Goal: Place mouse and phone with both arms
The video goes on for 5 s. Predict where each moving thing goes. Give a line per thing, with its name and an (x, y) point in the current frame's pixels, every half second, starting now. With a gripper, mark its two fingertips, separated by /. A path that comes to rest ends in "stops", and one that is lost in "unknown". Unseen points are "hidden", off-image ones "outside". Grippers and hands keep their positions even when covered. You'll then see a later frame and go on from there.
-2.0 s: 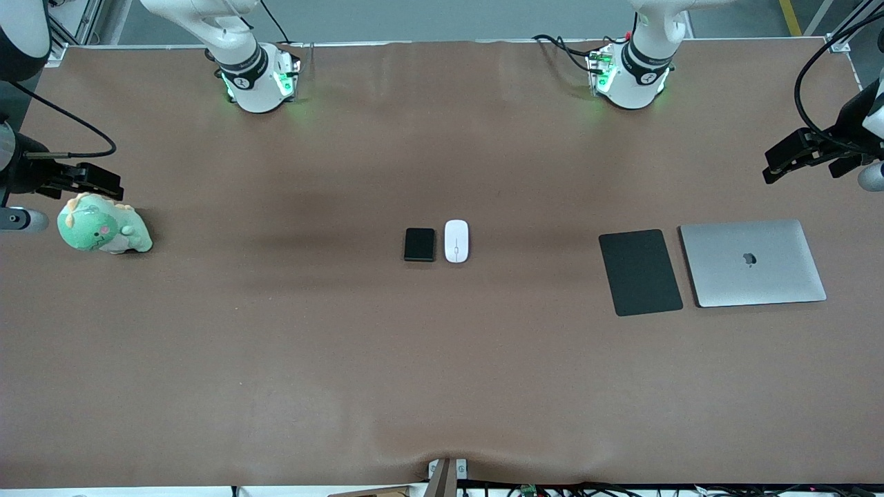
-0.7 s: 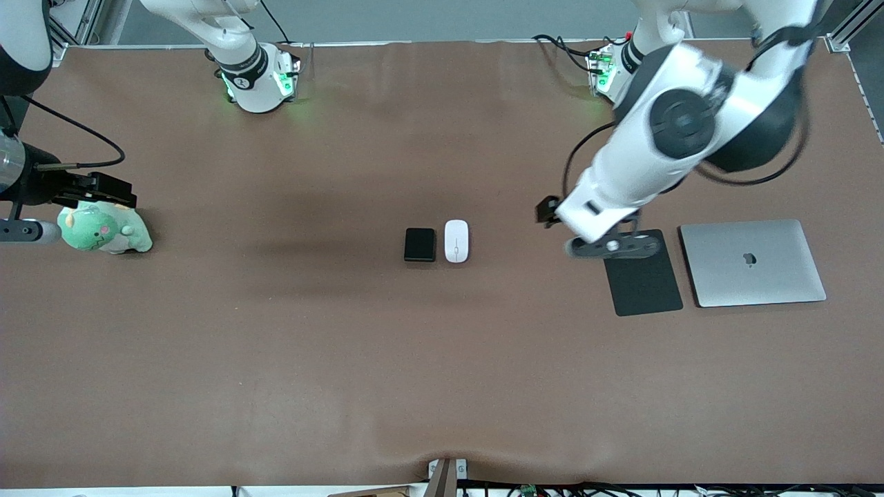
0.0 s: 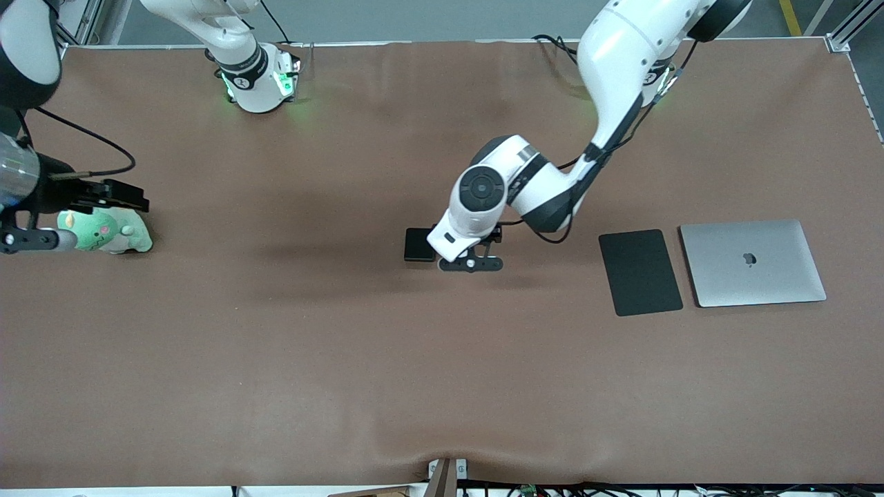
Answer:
robot's left gripper: (444, 242)/(482, 241) (436, 242)/(471, 241) (441, 242)/(471, 241) (452, 243)/(475, 241) (534, 259)/(561, 255) (608, 267)/(634, 262) (638, 275)/(663, 271) (633, 276)/(656, 273) (633, 279)/(656, 276) (632, 286)/(668, 281) (656, 280)/(702, 274)
robot's right gripper: (96, 209)/(147, 207) (124, 223)/(173, 220) (171, 217)/(217, 218) (191, 215)/(235, 218) (209, 218)/(252, 221) (243, 217)/(287, 222) (303, 218)/(346, 221) (341, 219)/(383, 222) (388, 222)/(427, 226) (405, 228)/(441, 232) (405, 232)/(440, 235)

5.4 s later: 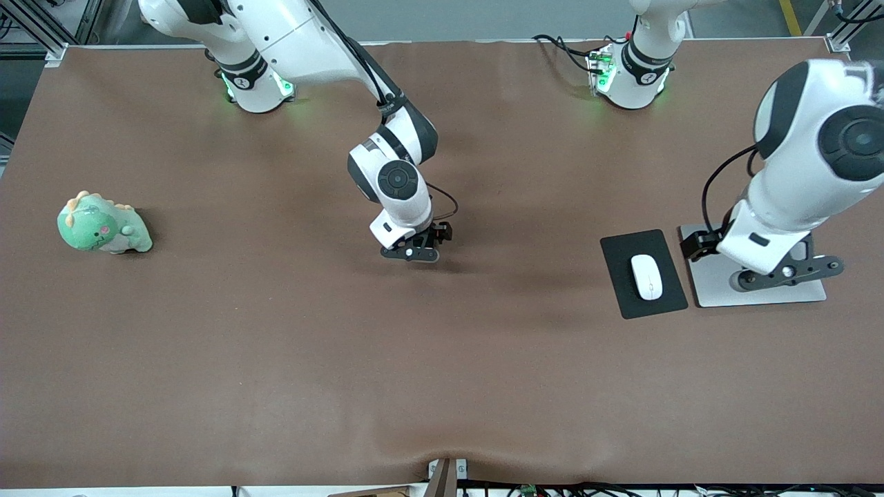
small black phone: (420, 244) (420, 244) (420, 244) (420, 244) (413, 247) (386, 265) (348, 270) (309, 275) (271, 274) (236, 258) (222, 247)
robot's left gripper: (696, 255)/(749, 245) (739, 218)/(797, 208) (756, 185)/(819, 174) (767, 174)/(832, 165) (762, 175)/(827, 166) (758, 176)/(820, 168) stops
robot's right gripper: (405, 238)/(439, 240) (401, 241)/(436, 242) (401, 242)/(435, 244) (405, 246)/(433, 247) (394, 243)/(423, 246) (367, 260)/(396, 266) (330, 272)/(360, 279) (290, 274)/(319, 281) (255, 274)/(285, 277) (220, 256)/(249, 258) (211, 246)/(239, 248)

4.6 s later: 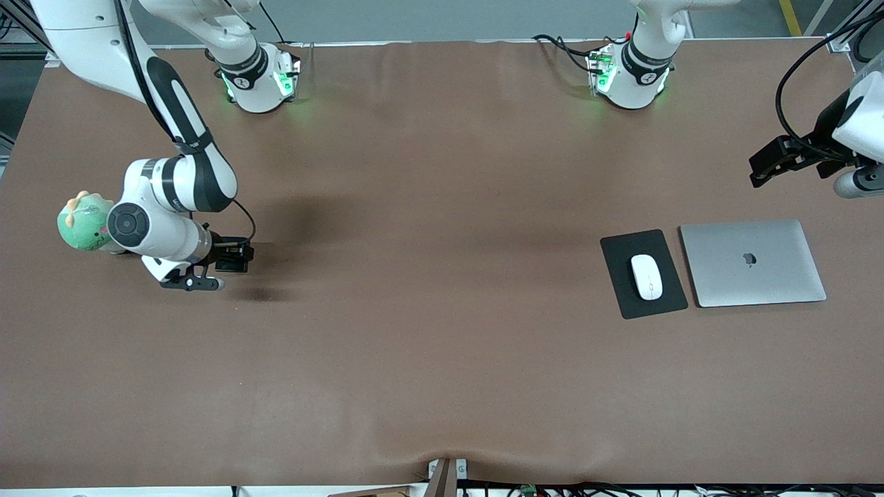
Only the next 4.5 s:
small black phone: (232, 255) (221, 246) (215, 240) (209, 234) stops
robot's left gripper: (756, 182)/(818, 173) (759, 183)/(820, 173) (760, 183)/(821, 173) (760, 183)/(821, 173) (760, 183)/(821, 173) (761, 183)/(822, 173) (763, 182)/(825, 173) (769, 183)/(831, 173) stops
robot's right gripper: (219, 255)/(247, 256) (208, 246)/(236, 246) (193, 237)/(220, 237) (195, 235)/(223, 235) (183, 242)/(216, 242) (149, 256)/(186, 255) (110, 262)/(153, 260) (55, 249)/(106, 245) (52, 214)/(109, 207) (55, 181)/(112, 175)

